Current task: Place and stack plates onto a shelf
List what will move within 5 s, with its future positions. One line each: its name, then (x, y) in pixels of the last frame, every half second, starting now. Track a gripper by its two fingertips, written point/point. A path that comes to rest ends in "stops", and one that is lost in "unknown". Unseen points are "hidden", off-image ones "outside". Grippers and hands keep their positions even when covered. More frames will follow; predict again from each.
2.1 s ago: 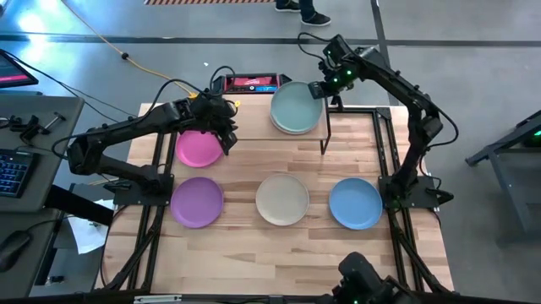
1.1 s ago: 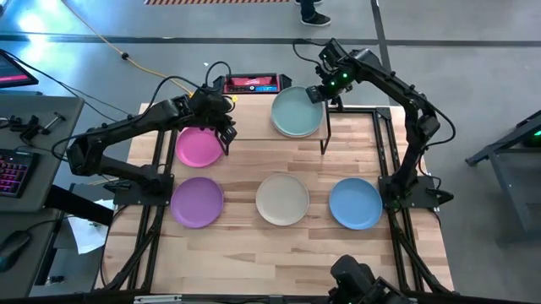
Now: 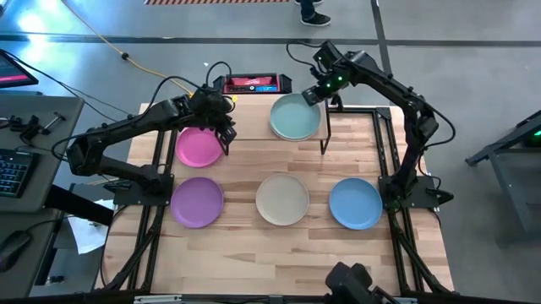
wooden shelf with black frame: (274, 122) (274, 122) (274, 122) (274, 122) (270, 123) (263, 125) (263, 125) (268, 124) (272, 123) stops
robot's left gripper: (232, 119)/(234, 122) (227, 123)/(230, 127) (223, 127)/(226, 131) (223, 127)/(225, 131) (222, 128)/(224, 132) (216, 125)/(219, 129) (193, 124)/(197, 128) (201, 123)/(204, 126) (209, 122)/(212, 125) (184, 141)/(187, 145) (182, 160)/(184, 164)
robot's right gripper: (312, 100)/(315, 98) (292, 124)/(295, 121) (279, 149)/(281, 146) (283, 143)/(286, 139) (285, 141)/(288, 137) (288, 133)/(290, 129) (295, 128)/(298, 124) (294, 127)/(297, 124) (295, 128)/(298, 124) stops

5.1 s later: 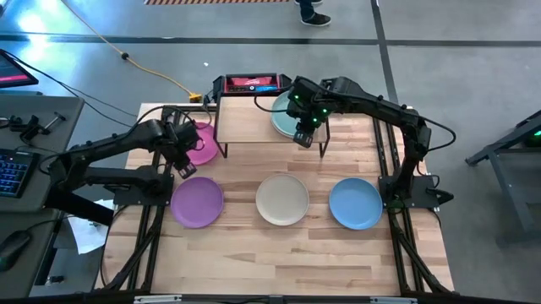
purple plate: (197, 202) (197, 202) (197, 202) (197, 202) (197, 202) (196, 201) (195, 200) (193, 199) (190, 198) (200, 173) (218, 133)
robot's left gripper: (182, 160)/(185, 164) (200, 175)/(203, 178) (213, 197)/(217, 199) (219, 201)/(223, 201) (220, 199)/(224, 200) (219, 203)/(224, 204) (220, 204)/(222, 204) (223, 205)/(223, 205) (218, 205)/(218, 205) (214, 185)/(214, 185) (224, 145)/(224, 145)
robot's right gripper: (298, 132)/(300, 128) (300, 135)/(301, 130) (301, 135)/(301, 130) (301, 135)/(302, 131) (301, 135)/(302, 131) (302, 136)/(303, 131) (302, 136)/(303, 131) (303, 136)/(304, 132) (304, 137)/(304, 132) (304, 136)/(304, 131) (312, 119)/(313, 115)

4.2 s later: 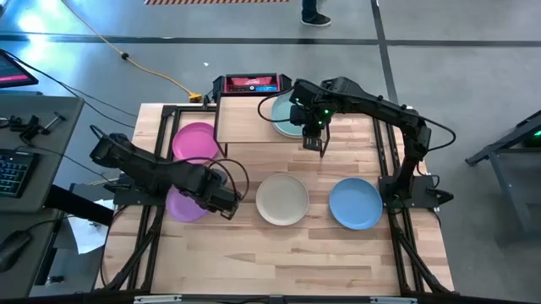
purple plate: (189, 198) (208, 157) (226, 117) (244, 98) (248, 106) (248, 108) stops
robot's left gripper: (213, 204)/(213, 204) (218, 169)/(218, 169) (232, 129)/(232, 129) (239, 122)/(239, 122) (241, 128)/(241, 128) (243, 130)/(243, 130) (244, 132)/(244, 132) (246, 132)/(246, 133) (244, 133)/(244, 137) (240, 131)/(241, 135) (243, 147)/(243, 151)
robot's right gripper: (304, 137)/(304, 132) (305, 131)/(306, 127) (316, 113)/(319, 109) (318, 110)/(321, 107) (317, 112)/(320, 109) (316, 113)/(319, 110) (316, 114)/(319, 110) (317, 114)/(320, 111) (317, 117)/(320, 113) (317, 136)/(319, 133) (316, 164)/(320, 160)

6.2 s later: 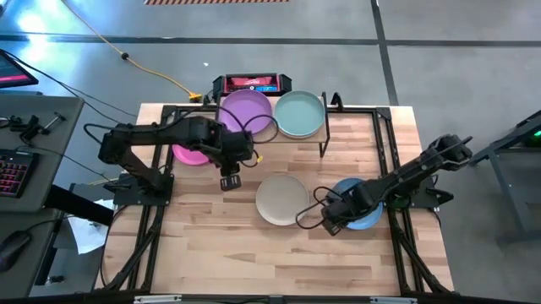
blue plate: (356, 203) (356, 203) (356, 203) (357, 203) (356, 202) (350, 189) (340, 161) (311, 117) (281, 79) (258, 86) (246, 100)
robot's left gripper: (236, 166)/(237, 170) (236, 170)/(237, 174) (236, 170)/(237, 174) (236, 170)/(237, 174) (236, 170)/(237, 174) (232, 166)/(233, 170) (227, 156)/(228, 160) (216, 135)/(217, 139) (208, 119)/(209, 123) (204, 111)/(206, 114) (205, 111)/(208, 113)
robot's right gripper: (338, 220)/(342, 217) (335, 222)/(339, 219) (336, 221)/(339, 219) (337, 220)/(339, 219) (340, 218)/(340, 218) (339, 210)/(339, 210) (326, 185)/(326, 185) (306, 141)/(306, 141) (283, 104)/(283, 104) (269, 106)/(269, 106) (265, 120)/(265, 120)

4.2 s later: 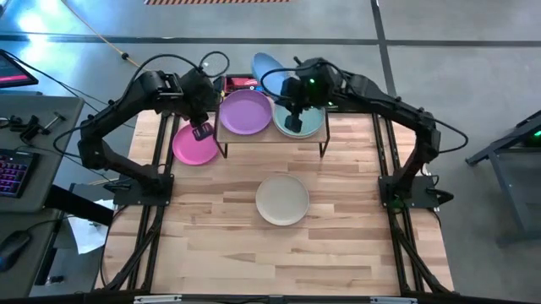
blue plate: (270, 77) (250, 93) (243, 106) stops
robot's left gripper: (204, 115)/(206, 118) (205, 110)/(208, 113) (207, 114)/(210, 116) (205, 124)/(207, 127) (205, 125)/(207, 128) (205, 125)/(207, 128) (205, 125)/(207, 128) (203, 134)/(205, 137) (188, 159)/(190, 161) (190, 167)/(192, 169) (190, 145)/(193, 145)
robot's right gripper: (276, 101)/(276, 101) (266, 113)/(266, 113) (262, 124)/(262, 124) (260, 126)/(260, 126) (261, 124)/(261, 124) (261, 126)/(260, 124) (261, 122)/(259, 119) (269, 123)/(267, 120) (278, 129)/(277, 126) (283, 140)/(282, 137) (286, 146)/(285, 142)

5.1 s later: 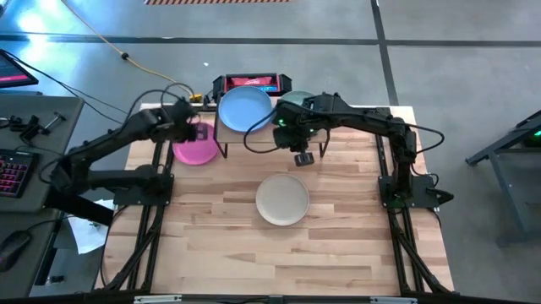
robot's left gripper: (191, 137)/(195, 137) (197, 118)/(200, 117) (204, 104)/(207, 103) (198, 89)/(201, 89) (196, 92)/(199, 93) (200, 100)/(202, 103) (197, 113)/(198, 116) (197, 120)/(199, 123) (196, 120)/(197, 123) stops
robot's right gripper: (288, 146)/(287, 143) (296, 146)/(295, 143) (294, 141)/(294, 138) (293, 137)/(293, 134) (289, 134)/(288, 130) (288, 134)/(288, 130) (286, 135)/(286, 132) stops

